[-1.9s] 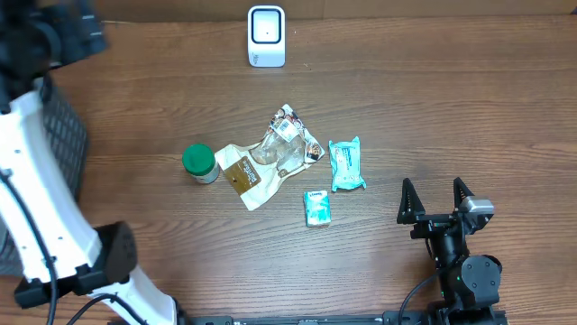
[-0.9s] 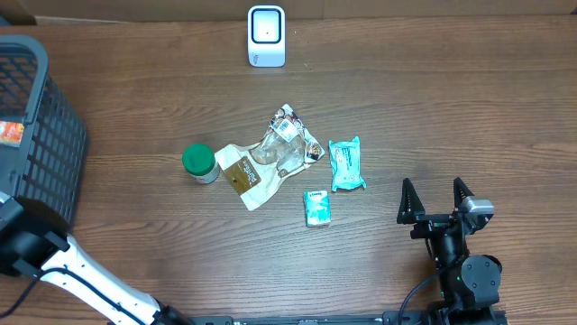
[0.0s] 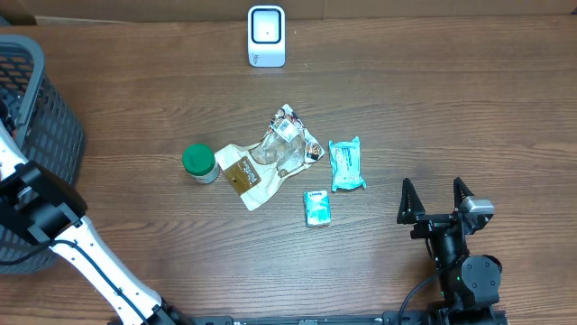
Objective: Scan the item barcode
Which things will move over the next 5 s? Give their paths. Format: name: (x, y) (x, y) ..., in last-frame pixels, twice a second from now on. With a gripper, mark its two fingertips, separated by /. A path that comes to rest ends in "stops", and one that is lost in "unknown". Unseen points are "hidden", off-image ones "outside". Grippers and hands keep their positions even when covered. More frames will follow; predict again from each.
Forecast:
robot's left gripper: outside/(15, 110) (5, 133)/(9, 130) (10, 128)/(11, 127) outside (228, 75)/(229, 75) (295, 151)/(296, 152) (281, 160)/(320, 172) (140, 83)/(194, 83) (61, 92)/(114, 84) (41, 72)/(97, 67) (32, 75)/(89, 69)

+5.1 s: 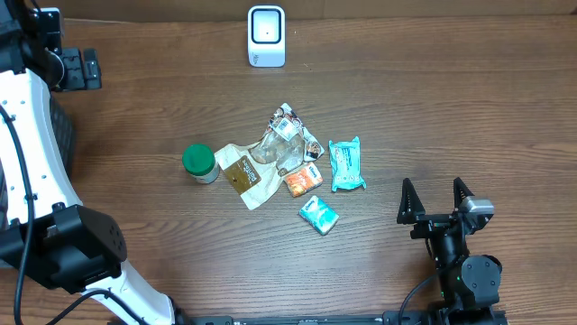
robot's left gripper: (32, 75)/(88, 69) (32, 75)/(88, 69) (22, 65)/(85, 59) outside/(69, 68) stops
robot's right gripper: (407, 182)/(452, 180) (407, 182)/(452, 180) (407, 182)/(452, 180) (407, 182)/(452, 180) (407, 182)/(452, 180) (407, 182)/(452, 180) (407, 182)/(452, 180) (401, 184)/(444, 180) (376, 200)/(410, 187) (375, 183)/(414, 174) (363, 168)/(402, 170)

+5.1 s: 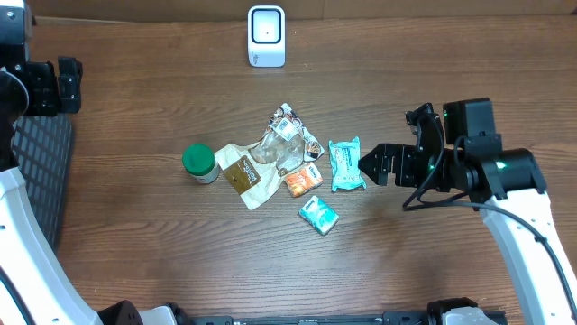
light teal wipes packet: (346, 164) (346, 164) (346, 164) (346, 164) (346, 164) (344, 164) (349, 168) (354, 173) (355, 174) (355, 170) (343, 144)
robot's right gripper: (361, 165)/(398, 167) (359, 169)/(379, 173) (354, 171)/(372, 175) (354, 169)/(369, 173) (352, 182)/(366, 186) (345, 176)/(358, 180) (351, 182)/(351, 182) (389, 177)/(390, 177) (335, 181)/(355, 179) (352, 188)/(354, 188) (331, 173)/(331, 173)

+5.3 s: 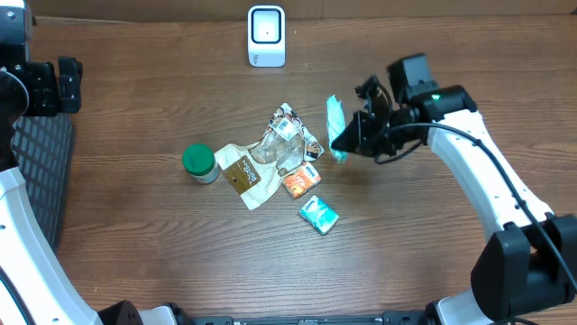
light teal wipes packet: (336, 128) (340, 162) (349, 163) (351, 165) (353, 166) (354, 167) (356, 167) (362, 166) stops
robot's right gripper: (335, 149)/(335, 149) (339, 178)/(339, 178) (349, 178)/(354, 181) (385, 173)/(399, 179) (362, 138)/(384, 139) (366, 146)/(384, 146) (369, 154)/(379, 154) (392, 174)/(398, 176) (375, 165)/(386, 169) (351, 180)/(351, 180) (370, 192)/(370, 192)

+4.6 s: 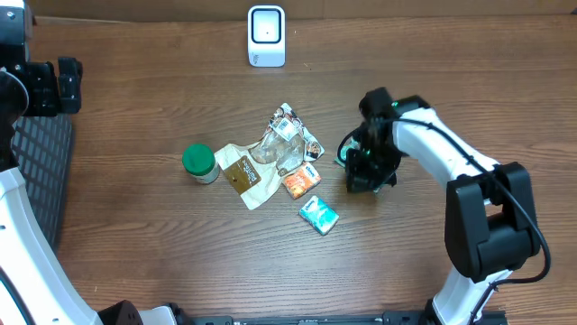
light teal wipes packet: (362, 164) (363, 163) (364, 161) (364, 161) (364, 161) (361, 160) (353, 153) (345, 139) (336, 127) (328, 118) (308, 60)
robot's right gripper: (351, 192)/(351, 192) (372, 188)/(372, 188) (382, 165)/(388, 167) (390, 150)/(410, 160) (380, 162)/(396, 169) (367, 164)/(378, 171) (368, 173)/(368, 174) (346, 139)/(346, 139) (352, 134)/(352, 134) (350, 129)/(350, 129) (330, 53)/(330, 53)

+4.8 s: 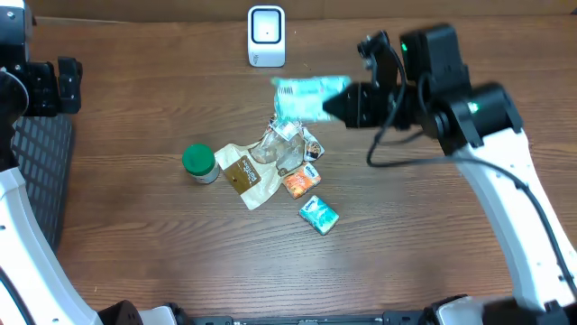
light teal wipes packet: (310, 98) (305, 4) hidden (275, 3) (278, 6) (300, 4) (330, 13) (384, 80) (416, 123) (435, 149) (435, 150)
robot's right gripper: (329, 103)/(329, 103) (322, 11)/(322, 11) outside (281, 10)/(281, 10) (285, 9)/(285, 9) (287, 18)/(287, 18) (354, 20)/(354, 20) (441, 108)/(442, 108) (444, 154)/(444, 154) (441, 148)/(458, 164) (363, 164)/(385, 170)

